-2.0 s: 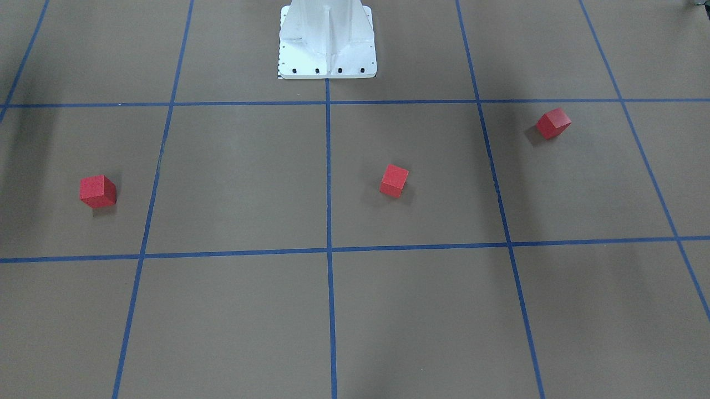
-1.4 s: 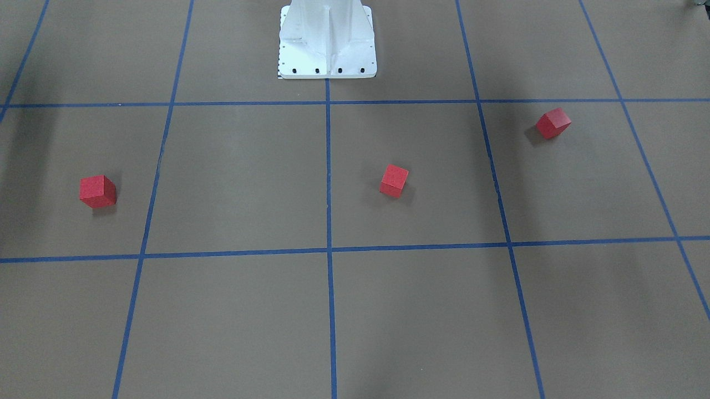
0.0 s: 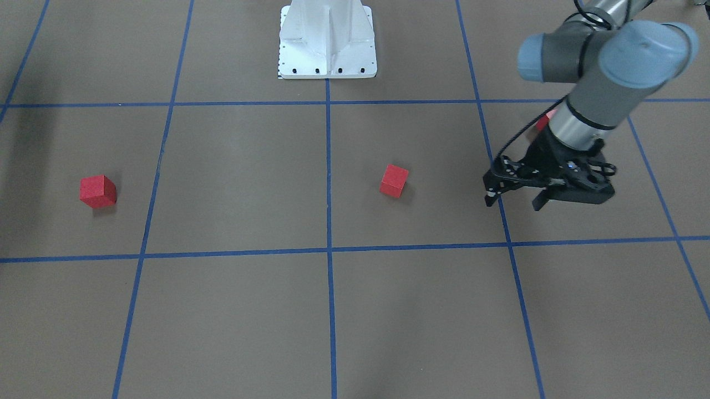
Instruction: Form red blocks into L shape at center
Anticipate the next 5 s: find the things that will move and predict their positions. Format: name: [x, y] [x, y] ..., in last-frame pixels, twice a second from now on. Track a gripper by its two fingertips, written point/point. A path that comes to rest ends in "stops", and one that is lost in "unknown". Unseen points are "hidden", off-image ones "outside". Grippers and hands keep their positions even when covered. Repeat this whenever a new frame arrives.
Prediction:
red block: [394, 181] [394, 181] [394, 181] [394, 181] [391, 181] [389, 181] [378, 186] [349, 203] [332, 214] stops
robot's left gripper: [535, 208]/[492, 203] [437, 185]/[397, 175] [413, 185]/[377, 172] [407, 183]/[372, 170] [405, 181]/[371, 168] [403, 182]/[375, 172] [391, 185]/[371, 178] [351, 205]/[329, 200] [341, 213]/[318, 210] [344, 211]/[322, 210] [350, 209]/[315, 208]

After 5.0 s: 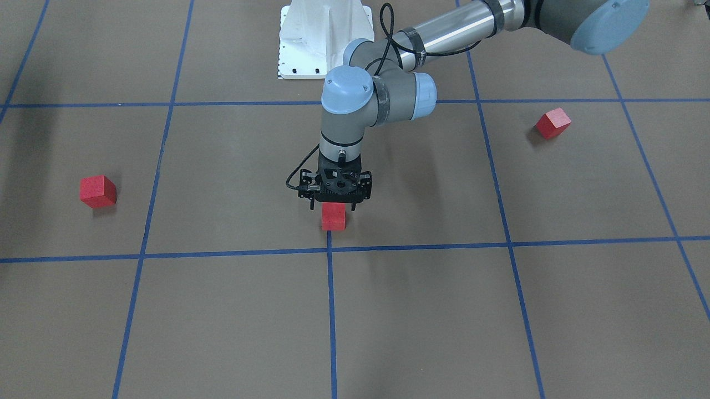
red block: [98, 192] [98, 192] [98, 192] [98, 192] [98, 192] [100, 192] [120, 190] [167, 184] [243, 172] [319, 160] [336, 172]
robot's left gripper: [350, 209]/[314, 207] [384, 216]/[340, 215] [511, 217]/[464, 214] [561, 214]/[514, 211] [564, 212]/[518, 210] [565, 212]/[518, 210] [569, 211]/[523, 208] [611, 211]/[564, 207] [643, 211]/[596, 207] [648, 208]/[601, 206] [648, 208]/[601, 206]
robot's right gripper: outside outside [47, 183]/outside [92, 182]/[48, 196] [111, 179]/[69, 192] [114, 181]/[75, 193] [114, 186]/[91, 194] [194, 174]/[170, 182] [306, 141]/[284, 148] [347, 154]/[326, 157] [348, 172]/[327, 173]

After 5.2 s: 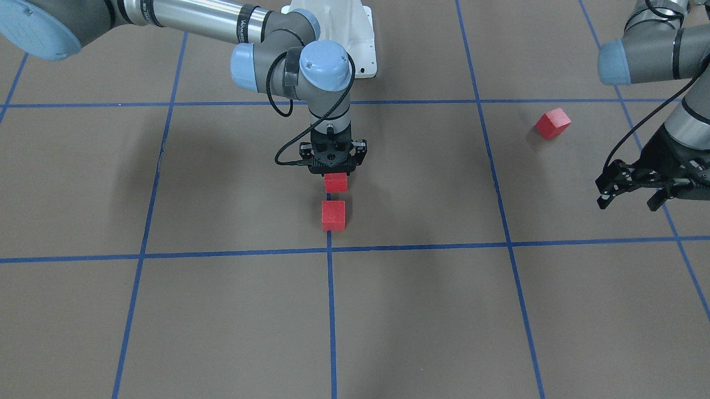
red block: [336, 178] [334, 184] [331, 190] [330, 194] stops
robot's left gripper: [648, 208]/[602, 205] [649, 207]/[602, 205] [649, 208]/[602, 206] [649, 208]/[602, 206] [649, 208]/[602, 206] [649, 208]/[603, 206] [649, 208]/[603, 206] [650, 208]/[603, 206] [654, 192]/[612, 191] [632, 162]/[599, 167] [601, 128]/[571, 135]
robot's right gripper: [347, 175]/[325, 176] [342, 183]/[320, 184] [340, 187]/[319, 187] [339, 189]/[318, 190] [340, 190]/[319, 191] [342, 193]/[320, 194] [342, 194]/[320, 195] [347, 193]/[314, 196] [345, 194]/[305, 198] [291, 190]/[245, 194] [251, 194]/[202, 199]

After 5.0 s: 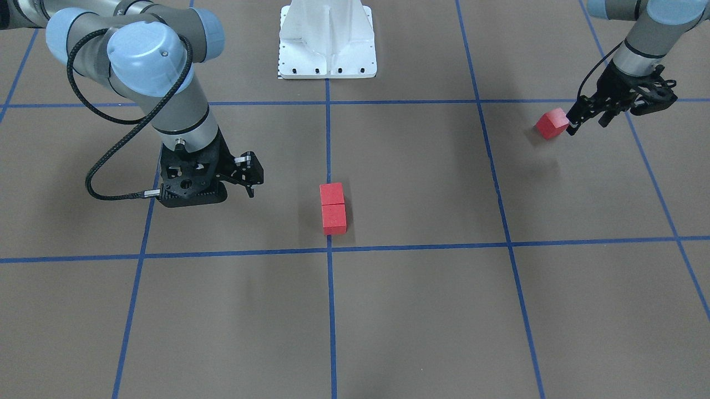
red block: [554, 123] [554, 123] [554, 123] [554, 123] [552, 123] [548, 123] [531, 133] [481, 169] [431, 204] [408, 211] [388, 214]
robot's left gripper: [600, 127]/[570, 134] [585, 118]/[555, 125] [574, 116]/[544, 123] [571, 119]/[541, 126] [564, 124]/[542, 129] [559, 121]/[541, 125] [528, 138]/[509, 144] [479, 157]/[463, 170] [435, 196]/[427, 215] [402, 213]/[401, 235] [380, 206]/[382, 228]
robot's right gripper: [250, 195]/[202, 200] [247, 195]/[199, 200] [246, 196]/[197, 201] [244, 196]/[196, 201] [245, 196]/[196, 201] [243, 197]/[195, 201] [231, 199]/[183, 204] [186, 204]/[135, 213] [157, 206]/[105, 217] [158, 202]/[105, 213] [162, 194]/[110, 207]

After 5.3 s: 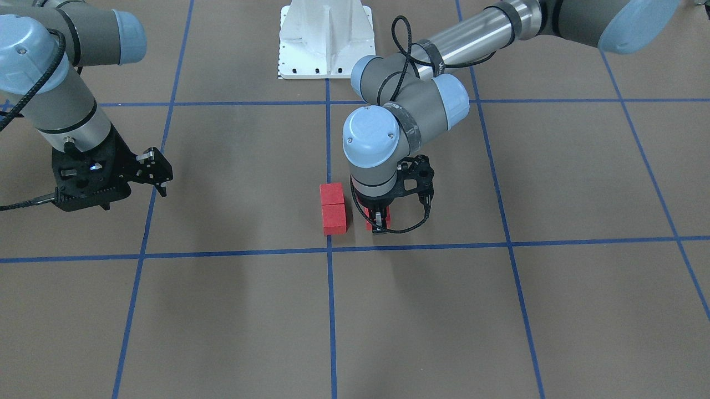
red block: [377, 215] [369, 217] [361, 218] [359, 218] [359, 218] [359, 218] [358, 217] stops
robot's left gripper: [374, 205]/[376, 226] [362, 216]/[364, 238] [360, 215]/[362, 237] [360, 214]/[362, 236] [359, 213]/[361, 235] [360, 210]/[361, 232] [358, 209]/[360, 230] [357, 207]/[359, 228] [354, 205]/[355, 226] [354, 205]/[355, 226] [354, 199]/[356, 230]

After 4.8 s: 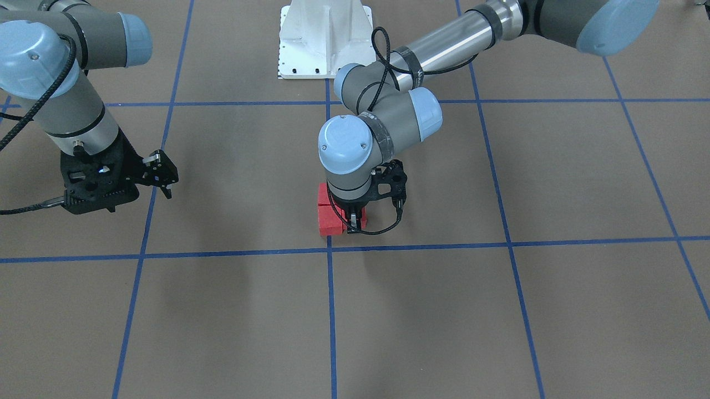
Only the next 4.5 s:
robot's left gripper: [354, 204]/[355, 227] [355, 196]/[358, 233] [385, 185]/[383, 224] [456, 207]/[437, 241] [562, 243]/[524, 264] [702, 239]/[652, 245] outside outside outside outside
robot's right gripper: [167, 196]/[115, 209] [168, 196]/[116, 208] [168, 195]/[116, 208] [136, 204]/[80, 214] [43, 218]/outside outside outside outside outside outside

